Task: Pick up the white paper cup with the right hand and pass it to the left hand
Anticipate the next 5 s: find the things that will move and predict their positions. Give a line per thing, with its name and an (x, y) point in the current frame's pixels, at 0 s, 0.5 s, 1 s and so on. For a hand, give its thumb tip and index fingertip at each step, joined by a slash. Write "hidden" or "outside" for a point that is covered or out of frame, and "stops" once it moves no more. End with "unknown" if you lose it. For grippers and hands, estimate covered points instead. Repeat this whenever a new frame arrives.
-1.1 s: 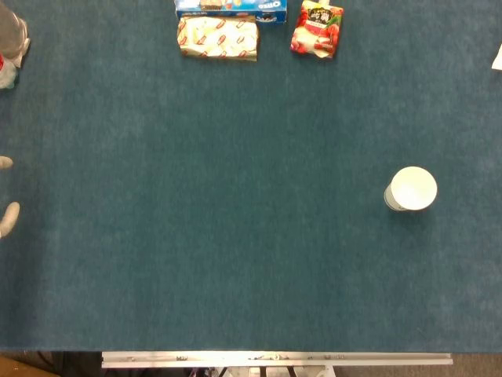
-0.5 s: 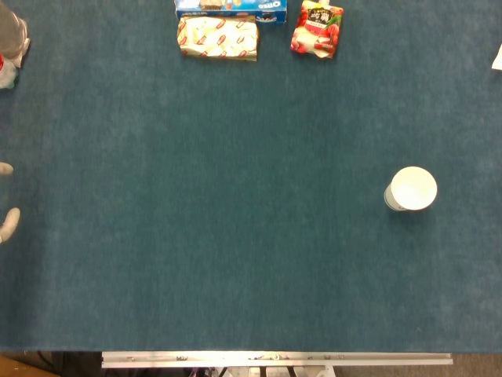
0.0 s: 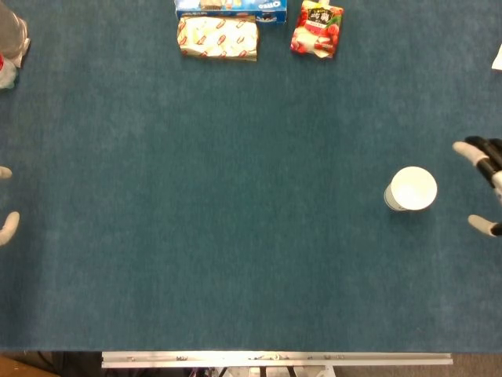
white paper cup: (411, 188) (411, 188) (411, 188) (411, 189) (412, 189) (413, 192) (413, 193) (417, 170) (395, 149) (367, 143) (344, 147)
left robot hand: (16, 213)/(11, 174) (10, 214)/(5, 175) (10, 218)/(4, 179) (10, 221)/(2, 183) (9, 223)/(1, 185) (9, 224)/(2, 187) (13, 223)/(5, 185) (50, 210)/(44, 170) (125, 196)/(121, 149) (180, 192)/(173, 129) (222, 191)/(213, 117)
right robot hand: (470, 218)/(454, 145) (439, 221)/(413, 145) (428, 226)/(399, 153) (418, 221)/(393, 157) (416, 218)/(395, 170) (418, 217)/(402, 174) (417, 218)/(405, 177) (422, 197)/(412, 152) (401, 176)/(390, 131) (375, 171)/(363, 127) (354, 175)/(339, 131)

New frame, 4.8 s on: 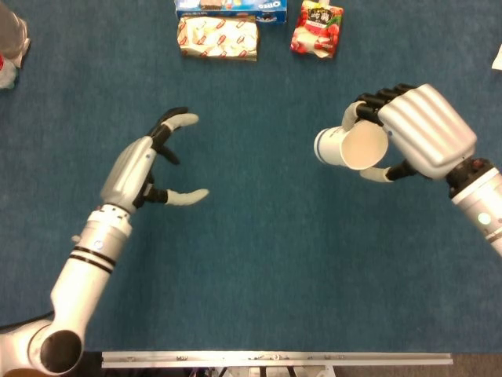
white paper cup: (351, 145) (333, 150) (312, 153) (292, 156) (278, 158) (275, 161) (275, 162) (275, 163) (270, 167) stops
left robot hand: (208, 192)/(198, 119) (244, 190)/(236, 115) (267, 191)/(262, 116) (278, 195)/(274, 120) (284, 201)/(279, 125) (288, 202)/(279, 128) (287, 196)/(276, 135) (288, 195)/(274, 143) (285, 191)/(271, 146) (286, 192)/(269, 149) (285, 192)/(267, 150)
right robot hand: (361, 174)/(347, 129) (343, 178)/(328, 134) (324, 181)/(308, 137) (305, 182)/(287, 140) (292, 184)/(274, 143) (288, 186)/(271, 146) (288, 187)/(271, 147) (288, 188)/(271, 148) (286, 189)/(270, 148) (287, 190)/(270, 149) (285, 191)/(263, 144)

